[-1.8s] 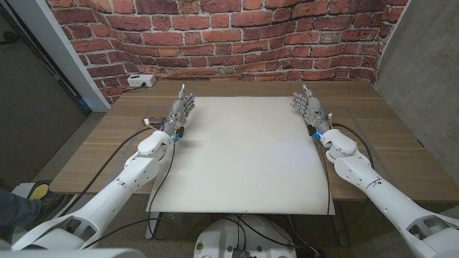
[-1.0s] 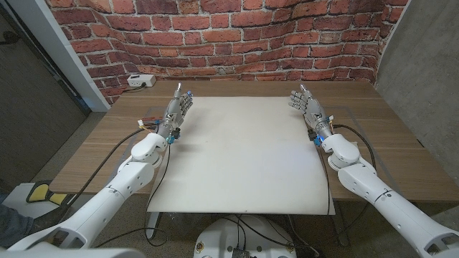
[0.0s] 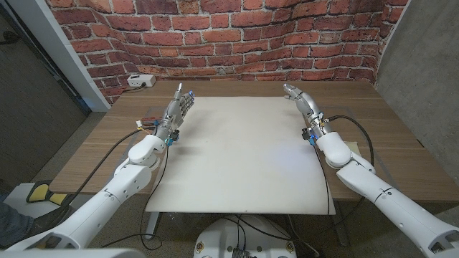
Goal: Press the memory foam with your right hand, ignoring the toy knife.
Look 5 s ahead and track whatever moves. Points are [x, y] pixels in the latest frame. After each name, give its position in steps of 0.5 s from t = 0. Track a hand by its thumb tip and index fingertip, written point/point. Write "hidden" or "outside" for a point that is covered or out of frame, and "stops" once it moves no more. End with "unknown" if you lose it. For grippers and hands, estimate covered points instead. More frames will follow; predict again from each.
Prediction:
right robot hand: [284, 86]/[284, 85] [275, 93]/[280, 87] [265, 101]/[273, 90] [262, 105]/[269, 93] [260, 108]/[267, 96] [258, 113]/[265, 101] [256, 118]/[263, 105] [256, 123]/[262, 110] [257, 126]/[264, 114] [258, 129]/[265, 117] [260, 132]/[266, 120]

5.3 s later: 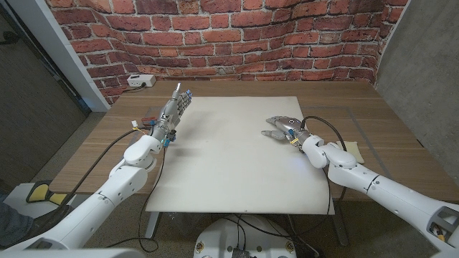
right robot hand: [261, 133]/[266, 120] [261, 133]/[266, 120] [261, 133]/[265, 121] [261, 133]/[265, 121] [261, 133]/[265, 121] [261, 133]/[265, 122] [262, 134]/[265, 122] [262, 130]/[266, 119] [262, 124]/[266, 114] [262, 119]/[266, 107] [263, 113]/[267, 101]

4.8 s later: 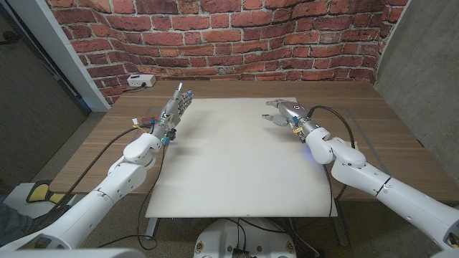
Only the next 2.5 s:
right robot hand: [262, 116]/[266, 103] [264, 108]/[268, 98] [267, 101]/[269, 93] [271, 94]/[272, 90] [280, 88]/[276, 89] [286, 84]/[279, 88]

